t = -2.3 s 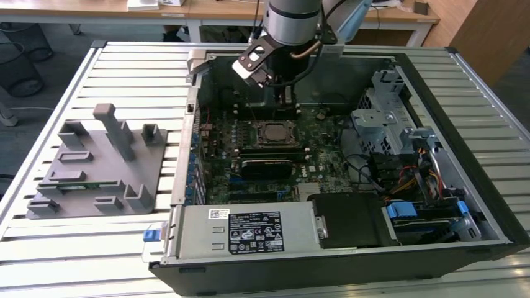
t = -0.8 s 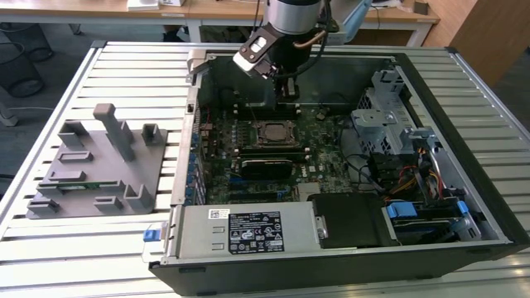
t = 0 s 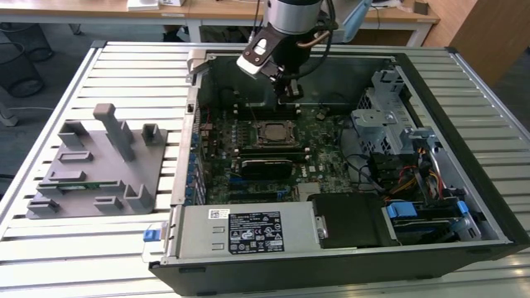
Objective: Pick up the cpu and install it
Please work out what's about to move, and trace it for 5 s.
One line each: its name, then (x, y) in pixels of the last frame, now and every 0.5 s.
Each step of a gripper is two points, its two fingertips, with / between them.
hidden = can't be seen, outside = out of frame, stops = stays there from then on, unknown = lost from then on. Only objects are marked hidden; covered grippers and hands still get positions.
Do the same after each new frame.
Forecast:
robot gripper: (283, 102)/(282, 100) (283, 103)/(281, 101) (283, 104)/(281, 102) (283, 105)/(280, 104) (282, 106)/(280, 105) (282, 107)/(279, 106) (281, 107)/(279, 107) (281, 108)/(278, 108) stops

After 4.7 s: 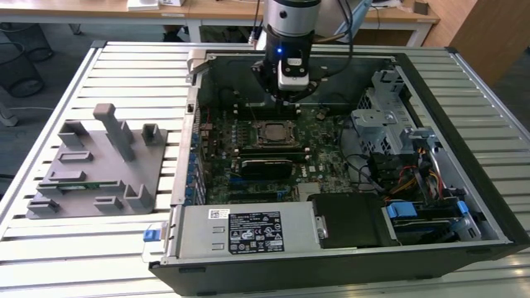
robot gripper: (281, 111)/(278, 111) (281, 111)/(279, 111) (282, 112)/(279, 112) (282, 113)/(280, 113) (282, 113)/(280, 113) (282, 113)/(280, 114) (281, 114)/(279, 115) (278, 115)/(276, 116) (275, 115)/(274, 116) (272, 115)/(270, 115) (267, 113)/(265, 114)

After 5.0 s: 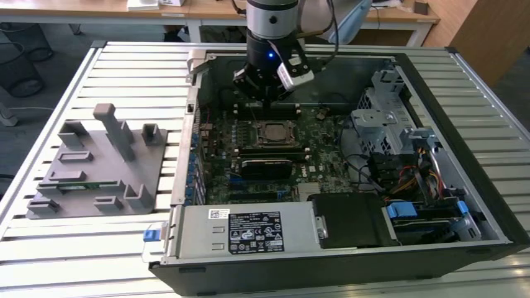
robot gripper: (267, 113)/(265, 114) (261, 113)/(260, 114) (256, 113)/(255, 114) (252, 113)/(250, 113) (247, 112)/(245, 113) stops

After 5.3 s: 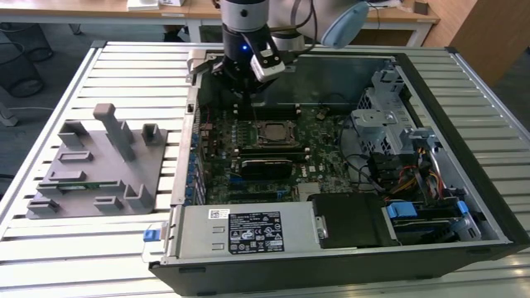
metal CPU socket lever: (253, 111) (257, 110) (265, 112) (272, 115) stops
robot gripper: (248, 108)/(246, 109) (253, 108)/(251, 109) (258, 108)/(256, 109) (261, 107)/(260, 108) (262, 106)/(260, 107) (262, 105)/(260, 106) (264, 107)/(262, 108) (266, 108)/(264, 109) (268, 109)/(267, 110) (271, 111)/(269, 111) (273, 112)/(272, 113)

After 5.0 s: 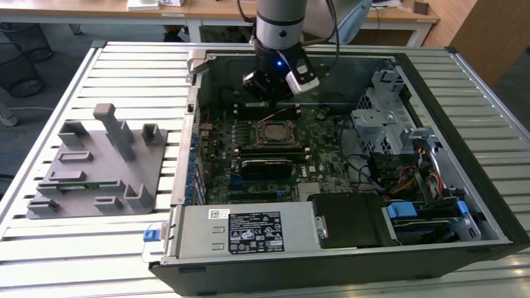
robot gripper: (273, 112)/(272, 113) (275, 113)/(273, 114) (276, 114)/(274, 114) (278, 115)/(276, 115) (279, 116)/(277, 117) (280, 117)/(279, 118) (281, 119)/(280, 119) (282, 120)/(280, 121) (282, 121)/(281, 122) stops

